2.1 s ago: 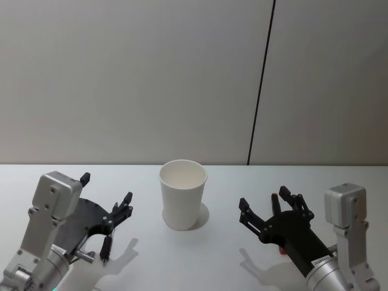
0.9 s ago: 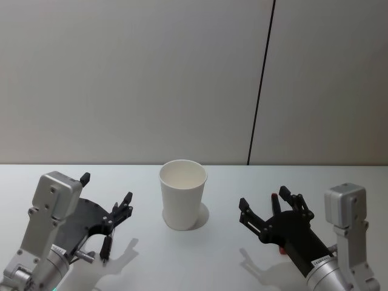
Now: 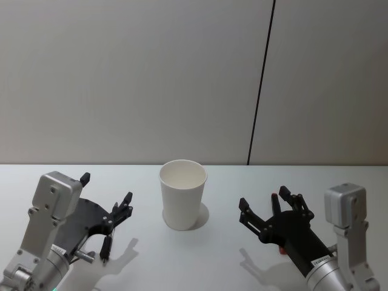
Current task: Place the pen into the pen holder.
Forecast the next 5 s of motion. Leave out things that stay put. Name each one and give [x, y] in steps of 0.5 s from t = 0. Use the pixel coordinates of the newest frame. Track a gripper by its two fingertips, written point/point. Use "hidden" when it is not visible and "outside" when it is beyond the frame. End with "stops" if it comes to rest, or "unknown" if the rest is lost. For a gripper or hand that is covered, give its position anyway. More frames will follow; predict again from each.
right gripper: [242, 200]/[283, 188] [250, 195]/[290, 186] [260, 182]/[301, 177] [262, 179]/[303, 174] [258, 191]/[296, 187] [254, 200]/[292, 197] [254, 204]/[289, 201] [259, 204]/[284, 202] [266, 204]/[276, 203] [266, 204]/[276, 203] [263, 196]/[274, 194]

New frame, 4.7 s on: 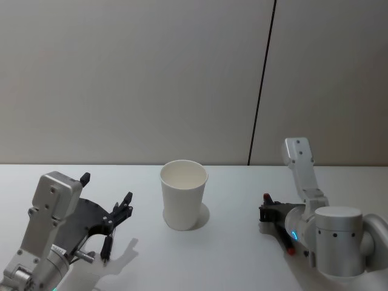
black marker with red ends: [278, 223] [274, 210] [266, 188] [259, 165] [244, 147] [217, 137] [191, 127] [181, 129] [181, 138] [180, 147] [180, 155]
right gripper: [266, 204]/[276, 203] [261, 190]/[272, 188] [255, 165]/[265, 163] [248, 141]/[259, 139] [233, 122]/[244, 120] [205, 113]/[216, 110] [177, 104]/[188, 100] [166, 105]/[177, 101] [167, 113]/[178, 109] [167, 122]/[178, 119] [166, 130]/[177, 127]

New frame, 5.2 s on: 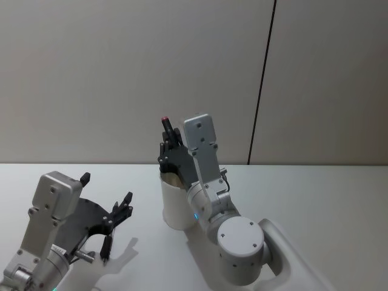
black marker with red ends: [179, 158] [175, 179] stops
right gripper: [166, 133]/[176, 130] [158, 138]/[187, 129] [177, 126]/[211, 116] [195, 114]/[235, 104] [208, 124]/[249, 113] [220, 138]/[261, 128] [232, 153]/[272, 143] [239, 179]/[279, 167] [242, 197]/[283, 185] stops

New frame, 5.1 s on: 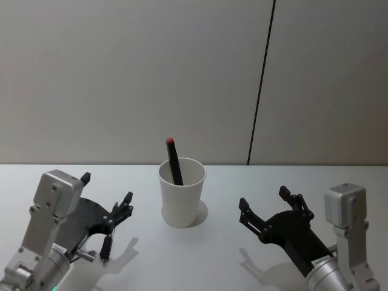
left gripper: [88, 174]/[130, 193] [97, 172]/[138, 191] [98, 176]/[137, 194] [94, 188]/[132, 204] [94, 199]/[132, 214] [94, 206]/[130, 220] [93, 213]/[129, 227] [95, 214]/[126, 226] [97, 216]/[123, 225] [99, 217]/[120, 224] [101, 217]/[118, 223]

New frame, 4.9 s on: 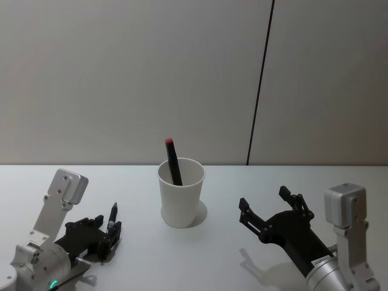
black pen with silver tip: [109, 233] [107, 232] [105, 231] [105, 230] [105, 230] [105, 230] [105, 230] [105, 230] [105, 230] [104, 230] [104, 220]
left gripper: [101, 217]/[118, 223] [102, 218]/[117, 222] [103, 218]/[114, 222] [104, 219]/[112, 223] [104, 219]/[112, 223] [104, 219]/[112, 223] [104, 219]/[112, 223] [104, 219]/[112, 223] [104, 219]/[112, 223] [104, 219]/[111, 223] [103, 209]/[110, 213]

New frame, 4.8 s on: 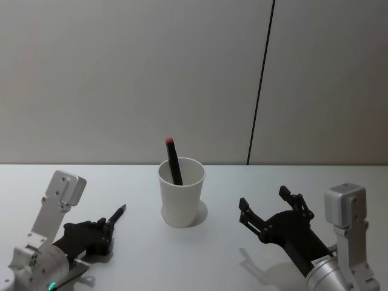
black pen with silver tip: [104, 230] [103, 204] [103, 178] [106, 156] [121, 152] [136, 149] [146, 147] stops
left gripper: [103, 219]/[110, 224] [102, 193]/[110, 198] [101, 167]/[110, 172] [104, 145]/[113, 151] [119, 143]/[128, 150] [134, 141]/[143, 150] [144, 141]/[152, 150] stops
right gripper: [242, 200]/[283, 188] [242, 200]/[283, 188] [242, 200]/[283, 188] [240, 196]/[280, 185] [230, 176]/[266, 169] [220, 157]/[252, 154] [205, 145]/[234, 146] [184, 144]/[213, 150] [161, 137]/[189, 149] [156, 130]/[181, 145] [151, 124]/[173, 141]

